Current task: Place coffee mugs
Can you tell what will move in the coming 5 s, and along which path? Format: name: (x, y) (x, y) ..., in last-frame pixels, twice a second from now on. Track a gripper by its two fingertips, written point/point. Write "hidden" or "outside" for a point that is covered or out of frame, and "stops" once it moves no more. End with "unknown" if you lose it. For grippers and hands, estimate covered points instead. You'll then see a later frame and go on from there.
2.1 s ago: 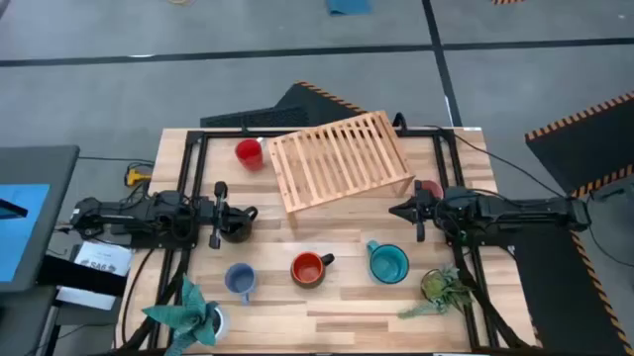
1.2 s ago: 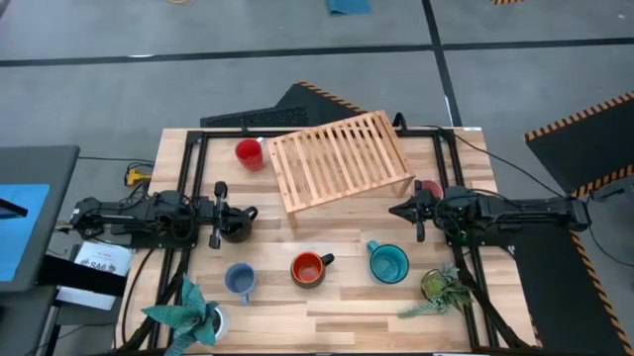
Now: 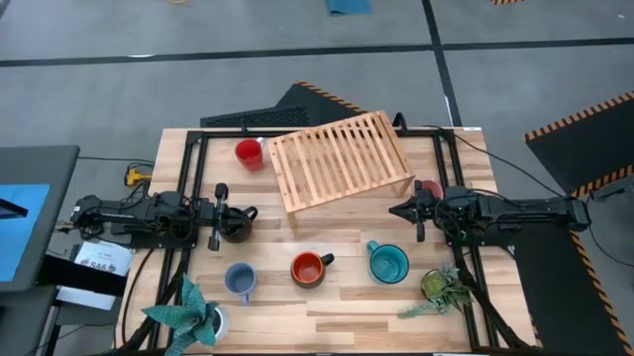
robot's right gripper: (389, 212)/(389, 210) (389, 212)/(389, 210) (389, 212)/(389, 210) (389, 212)/(389, 210) (389, 209)/(389, 208) (406, 220)/(405, 218) (396, 245)/(391, 234) (404, 249)/(409, 237) (401, 252)/(405, 242) (394, 256)/(398, 246) (393, 262)/(397, 252)

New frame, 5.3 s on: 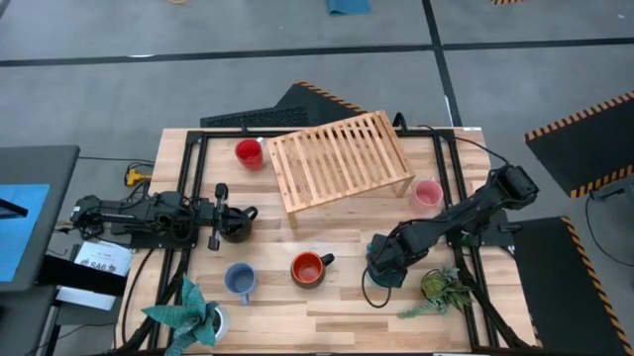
teal mug: (386, 265) (378, 215) (370, 165) (377, 126) (377, 126) (373, 129) stops
robot's right gripper: (395, 262)/(397, 254) (392, 275)/(391, 273) (357, 189)/(358, 186) (390, 116)/(392, 115) (386, 124)/(387, 123) (383, 126)/(388, 122) (382, 125)/(389, 120) (382, 127)/(391, 119) (383, 118)/(393, 109) (378, 131)/(384, 121) (383, 176)/(386, 161)

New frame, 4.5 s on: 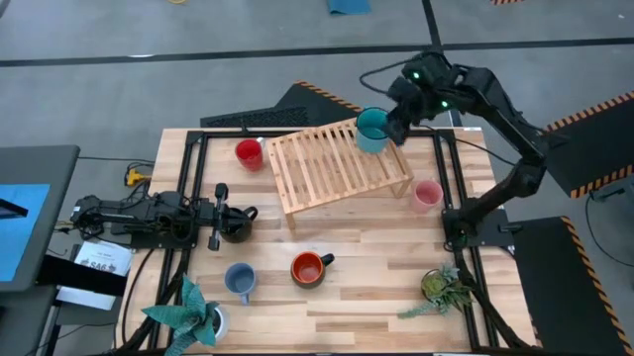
black mug: (237, 225) (237, 225) (237, 225) (237, 225) (237, 225) (237, 225) (237, 225) (237, 225) (236, 226) (233, 228) (256, 205)
robot's left gripper: (249, 220)/(249, 220) (249, 220)/(249, 220) (249, 220)/(249, 220) (249, 219)/(249, 219) (243, 211)/(243, 213) (260, 224)/(255, 239) (248, 218)/(253, 230) (241, 218)/(249, 228) (235, 220)/(244, 229) (234, 233)/(242, 243) (239, 230)/(239, 230)
robot's right gripper: (378, 131)/(384, 121) (383, 176)/(386, 161) (393, 201)/(392, 186) (386, 206)/(384, 190) (378, 208)/(377, 194) (379, 209)/(378, 194) (379, 210)/(378, 195) (378, 210)/(377, 196) stops

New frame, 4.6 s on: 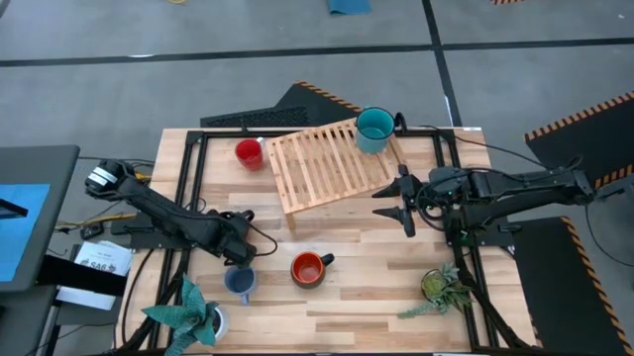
black mug: (233, 228) (262, 199) (291, 169) (316, 144) (326, 139) (336, 134) (337, 133) (340, 131) stops
robot's left gripper: (233, 235)/(241, 244) (241, 224)/(241, 224) (277, 172)/(277, 172) (327, 154)/(327, 155) (335, 150)/(336, 151) (342, 148)/(342, 149) (343, 144)/(344, 147) (344, 140)/(346, 147) (348, 137)/(349, 144) (349, 129)/(351, 136) (342, 115)/(344, 122)

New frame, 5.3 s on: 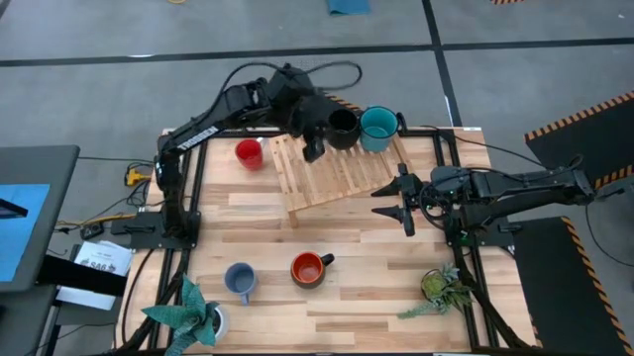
robot's left gripper: (332, 129)/(334, 137) (323, 163)/(324, 171) (279, 192)/(279, 200) (270, 196)/(270, 204) stops
robot's right gripper: (372, 210)/(371, 196) (372, 211)/(372, 196) (371, 211)/(371, 196) (366, 214)/(366, 200) (376, 221)/(376, 208) (407, 220)/(414, 210) (416, 209)/(426, 200) (417, 206)/(427, 197) (419, 209)/(427, 199) (427, 218)/(428, 217) (399, 259)/(399, 257)

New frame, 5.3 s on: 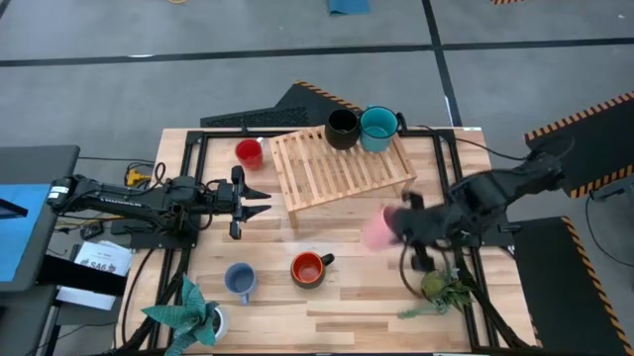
pink mug: (382, 228) hidden hidden hidden hidden hidden hidden hidden (389, 158) stops
robot's right gripper: (390, 241)/(390, 239) (386, 177)/(387, 175) (383, 169)/(384, 167) (384, 169)/(386, 166) (380, 169)/(383, 166) (381, 167)/(383, 164) (379, 169)/(384, 163) (376, 170)/(384, 157) (381, 171)/(388, 157) (387, 211)/(390, 196) (388, 216)/(391, 201)

